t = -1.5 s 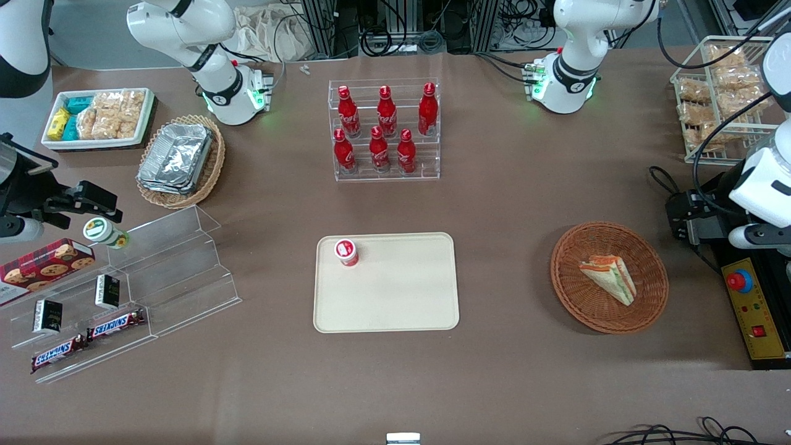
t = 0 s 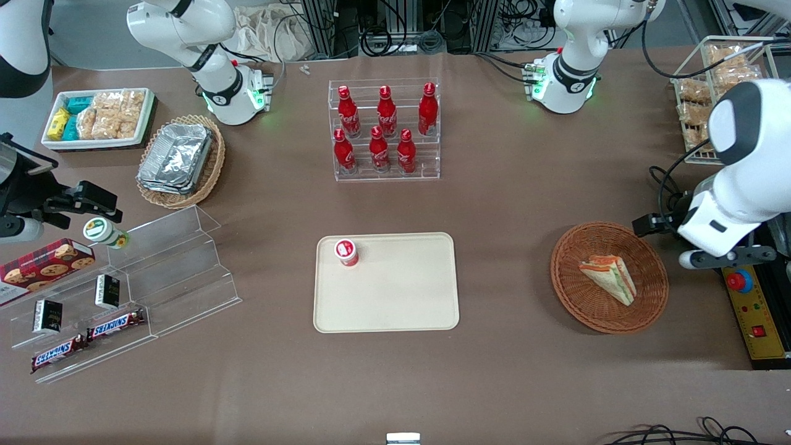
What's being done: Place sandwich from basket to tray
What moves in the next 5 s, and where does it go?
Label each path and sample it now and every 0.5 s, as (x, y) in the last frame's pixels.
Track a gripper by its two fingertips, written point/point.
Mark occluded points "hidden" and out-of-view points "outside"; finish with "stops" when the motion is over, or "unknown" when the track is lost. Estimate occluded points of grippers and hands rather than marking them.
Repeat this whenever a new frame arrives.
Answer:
triangular sandwich: (611, 277) (611, 277) (611, 277) (611, 277) (611, 277) (611, 277) (613, 274) (618, 258) (592, 237) (522, 241) (467, 254)
gripper: (637, 235)/(681, 231) (628, 248)/(667, 238) (622, 261)/(654, 246) (612, 276)/(637, 256) (610, 278)/(634, 257) (607, 279)/(625, 263) (609, 276)/(616, 269) (628, 255)/(632, 251) (586, 228)/(592, 225) (522, 218)/(529, 217) (463, 241)/(470, 242)

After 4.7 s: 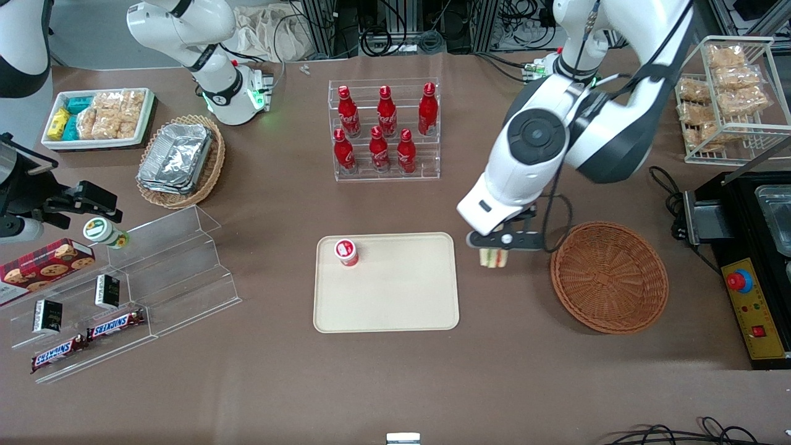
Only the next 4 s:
triangular sandwich: (493, 242) (448, 263) (438, 271) hidden hidden (438, 272) stops
gripper: (489, 223)/(496, 223) (446, 249)/(452, 250) (436, 260)/(441, 260) (432, 265)/(451, 267) (461, 259)/(499, 260) (542, 237)/(585, 240) (623, 213)/(671, 217) (679, 208)/(735, 207) (681, 210)/(737, 209)

